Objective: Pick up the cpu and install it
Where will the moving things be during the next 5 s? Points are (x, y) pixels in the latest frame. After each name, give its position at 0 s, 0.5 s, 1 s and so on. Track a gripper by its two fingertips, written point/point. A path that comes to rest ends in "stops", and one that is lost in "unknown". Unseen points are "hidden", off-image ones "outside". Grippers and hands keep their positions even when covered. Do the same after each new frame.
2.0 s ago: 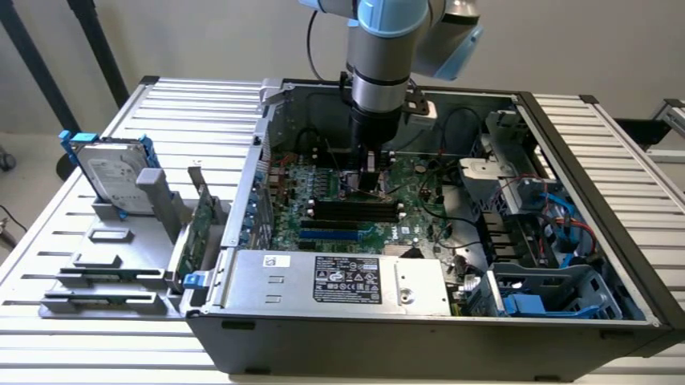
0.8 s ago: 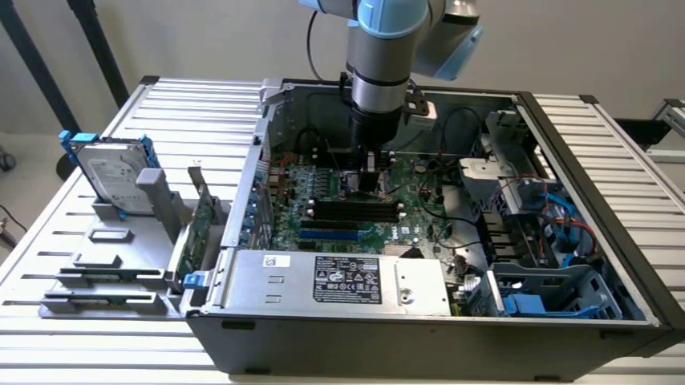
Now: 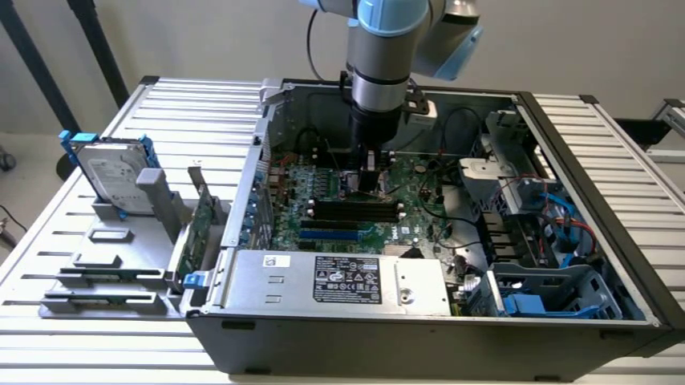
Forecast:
gripper: (363, 198)/(363, 177) (364, 195)/(363, 174) (363, 192)/(362, 171) (359, 190)/(359, 169) (354, 188)/(354, 171) (347, 183)/(347, 175) (340, 178)/(340, 178) stops

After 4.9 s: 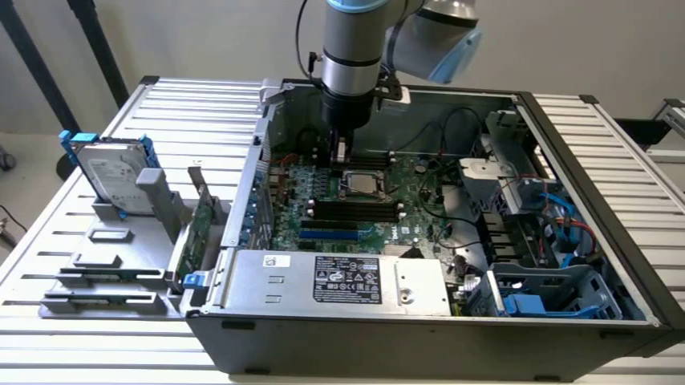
gripper: (337, 178)/(337, 177) (347, 175)/(347, 175) (361, 171)/(361, 170) (375, 167)/(375, 166) (389, 165)/(389, 165) (402, 164)/(402, 164) (416, 163)/(416, 162) (426, 163)/(426, 163) (425, 167)/(425, 167) (424, 170)/(424, 170) (419, 170)/(418, 170)

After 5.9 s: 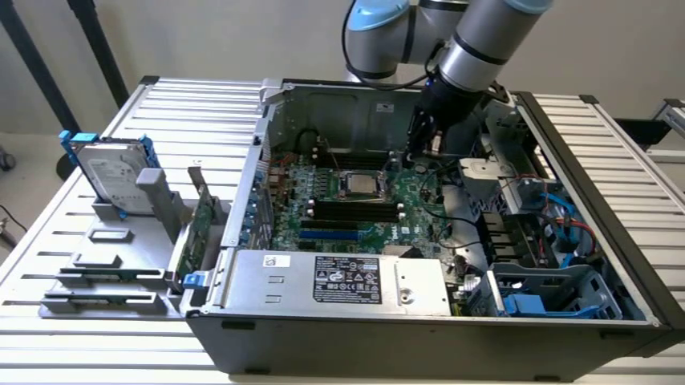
metal CPU socket retention frame: (392, 170) (387, 169) (383, 168) (380, 169) (377, 170) (374, 171) (371, 172) (369, 174) (367, 177) (365, 180) (363, 183)
gripper: (406, 168)/(405, 168) (400, 167)/(400, 167) (394, 167)/(394, 167) (387, 166)/(387, 166) (379, 166)/(379, 165) (371, 165)/(371, 165) (360, 167)/(360, 167) (352, 171)/(352, 171) (350, 176)/(350, 175) (345, 179)/(345, 179) (344, 182)/(344, 181)

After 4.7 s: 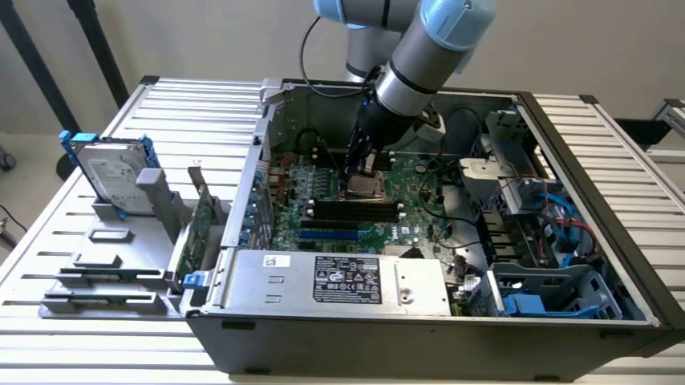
gripper: (344, 180)/(344, 180) (343, 182)/(343, 182) (343, 184)/(343, 184) (342, 185)/(342, 185) (342, 185)/(342, 184) (340, 180)/(340, 180) (331, 178)/(332, 177) (326, 177)/(326, 176) stops

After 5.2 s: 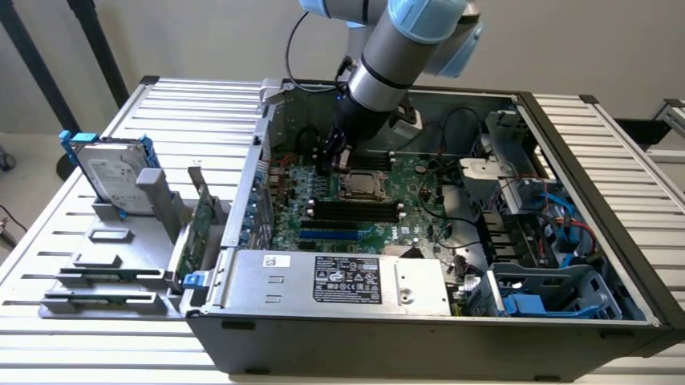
gripper: (323, 177)/(323, 176) (320, 175)/(321, 175) (320, 173)/(320, 173) (319, 171)/(320, 170) (318, 172)/(318, 171) (317, 174)/(317, 173) (317, 171)/(317, 171) (317, 168)/(317, 168) (317, 165)/(317, 165) stops

